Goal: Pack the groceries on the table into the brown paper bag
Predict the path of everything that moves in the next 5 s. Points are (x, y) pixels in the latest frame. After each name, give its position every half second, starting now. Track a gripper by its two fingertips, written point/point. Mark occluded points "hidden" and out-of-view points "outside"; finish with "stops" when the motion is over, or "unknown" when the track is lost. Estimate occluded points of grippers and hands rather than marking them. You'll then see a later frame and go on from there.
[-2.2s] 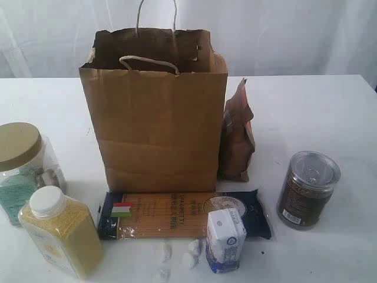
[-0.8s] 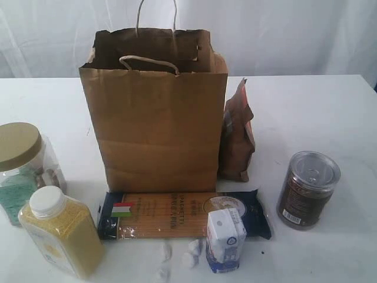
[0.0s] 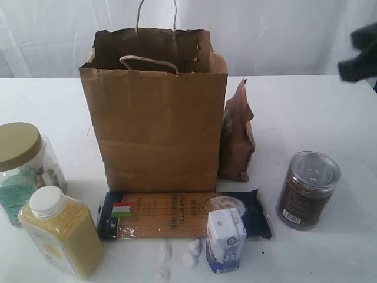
dark can with silver lid: (308, 190) (308, 190) (308, 190) (308, 190) (308, 190) (308, 190) (308, 190) (308, 190) (308, 189) (309, 183) (320, 156)
robot's right gripper: (355, 44)/(355, 44) (366, 114)/(366, 114) outside (359, 106)/(359, 106) (366, 128)/(375, 127) (346, 157)/(363, 155) (303, 189)/(364, 171) (281, 189)/(332, 166) (288, 184)/(326, 172) (288, 180)/(326, 173) (294, 162)/(334, 156)

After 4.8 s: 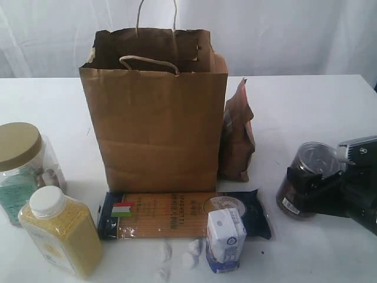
dark can with silver lid: (309, 180) (335, 121) (335, 9) (223, 6) (166, 17) (151, 26) (137, 34) (138, 35) (133, 65) hidden hidden
large brown paper bag: (156, 111) (156, 111) (156, 111) (156, 111) (155, 111) (154, 111) (154, 111) (154, 111) (155, 111) (149, 109) (143, 108)
robot's right gripper: (290, 171)/(329, 165) (318, 115)/(364, 111) outside outside outside (121, 16)/outside (117, 36)/(149, 16) (118, 37)/(149, 17) (106, 25)/(145, 6) (103, 23)/(148, 3) (115, 8)/outside

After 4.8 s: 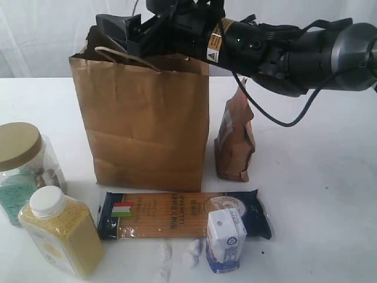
yellow grain bottle with white cap: (62, 233) (62, 233) (62, 233) (62, 233) (62, 233) (62, 233) (62, 233) (62, 233) (62, 232) (64, 227) (71, 221)
robot's right gripper: (103, 20)/(149, 1) outside (273, 14)/(275, 14) (236, 114)/(236, 114) (141, 129)/(141, 129) (62, 235)/(67, 225) (62, 250)/(102, 184) (46, 233)/(90, 182) (43, 239)/(86, 192) (52, 244)/(88, 206) (57, 233)/(85, 206)

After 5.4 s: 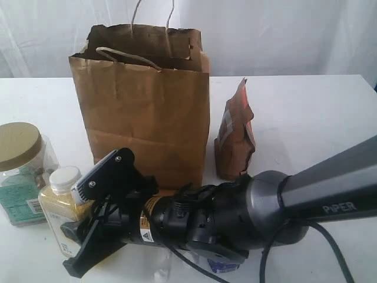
yellow grain bottle with white cap: (77, 216) (49, 154) (46, 87) (107, 34) (139, 8) (144, 13) (164, 27) (176, 35) (175, 37) hidden hidden
robot's right gripper: (65, 229)/(93, 202) (43, 187)/(77, 158) outside/(33, 33) outside outside outside (142, 13)/outside (154, 22)/(183, 5) (156, 28)/(184, 11) (148, 24)/(192, 3) (144, 24)/(195, 1)

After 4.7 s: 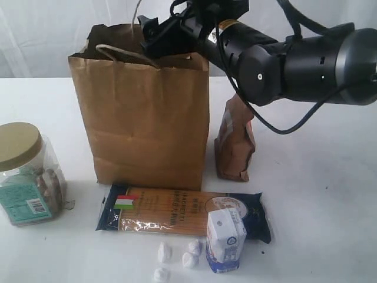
robot's right gripper: (144, 24)/(195, 1) (144, 18)/outside outside (197, 23)/outside (302, 83)/(309, 79) outside outside outside outside outside outside

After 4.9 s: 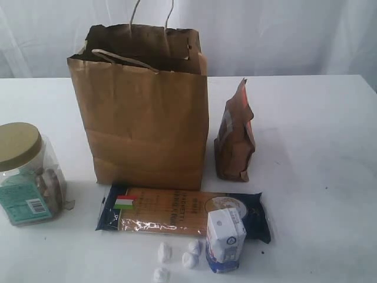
clear nut jar with gold lid: (27, 174) (27, 174) (27, 174) (27, 174) (27, 174) (27, 174) (28, 170) (29, 163) (31, 156) (33, 149) (34, 147)
robot's left gripper: outside outside outside outside outside outside (14, 168)/(16, 167) (36, 125)/(38, 124) (21, 150)/(23, 149) (9, 147)/(63, 148) (23, 136)/(75, 133)

